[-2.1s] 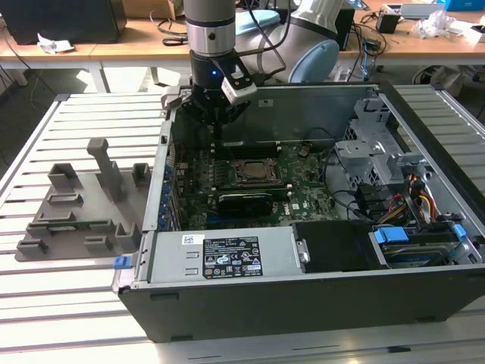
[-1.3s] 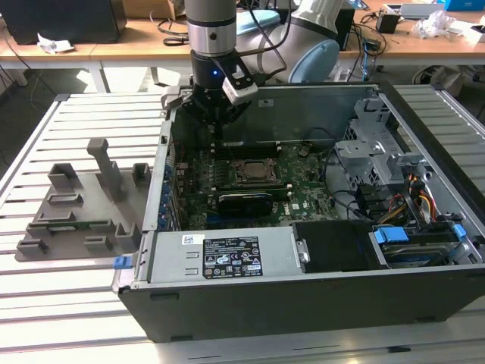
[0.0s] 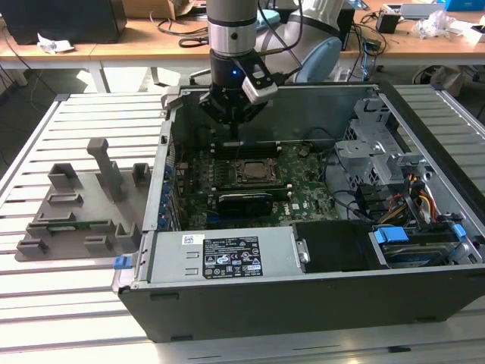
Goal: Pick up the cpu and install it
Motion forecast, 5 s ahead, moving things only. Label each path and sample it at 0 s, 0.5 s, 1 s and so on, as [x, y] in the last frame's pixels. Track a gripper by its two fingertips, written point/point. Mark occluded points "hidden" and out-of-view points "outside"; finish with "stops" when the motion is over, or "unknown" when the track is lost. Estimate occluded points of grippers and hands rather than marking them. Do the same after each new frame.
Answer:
metal CPU socket lever: [238, 152] [243, 152] [249, 153] stops
gripper: [235, 140]/[235, 140] [237, 140]/[236, 140] [237, 141]/[236, 141] [237, 141]/[236, 141] [237, 143]/[236, 143] [237, 144]/[236, 144] [237, 145]/[236, 145] [237, 147]/[236, 147] [237, 149]/[236, 149] stops

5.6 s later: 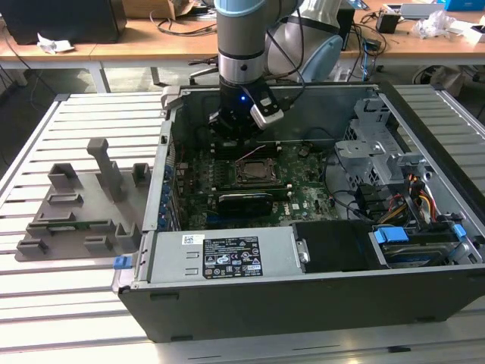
gripper: [241, 154]/[240, 154] [245, 155]/[244, 155] [248, 156]/[248, 156] [247, 156]/[247, 156] [245, 156]/[245, 156] [243, 156]/[243, 156] [244, 157]/[243, 157] [246, 157]/[245, 157] [250, 157]/[249, 157] [255, 157]/[254, 157] [259, 157]/[259, 157]

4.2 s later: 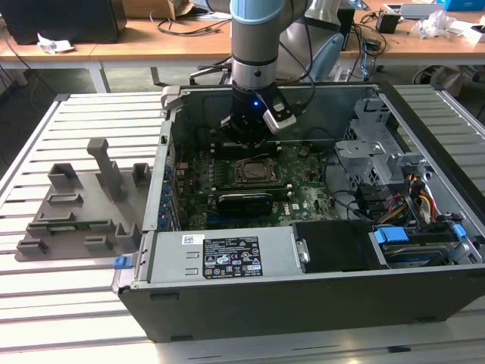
gripper: [251, 157]/[251, 157] [256, 157]/[256, 157] [261, 157]/[261, 157] stops

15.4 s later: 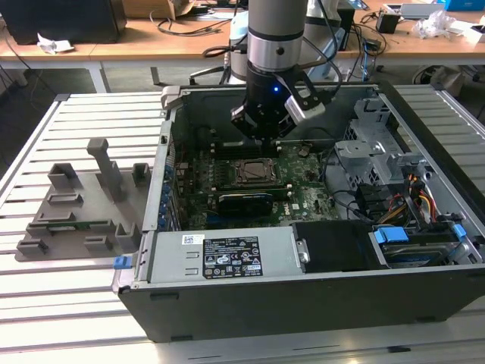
gripper: [265, 155]/[265, 155] [266, 158]/[265, 158] [266, 160]/[266, 160] [266, 161]/[266, 161] [267, 162]/[266, 162] [267, 164]/[267, 164] [267, 165]/[267, 165] [267, 166]/[267, 166] [266, 166]/[265, 166] [265, 172]/[264, 172] [264, 174]/[264, 174]

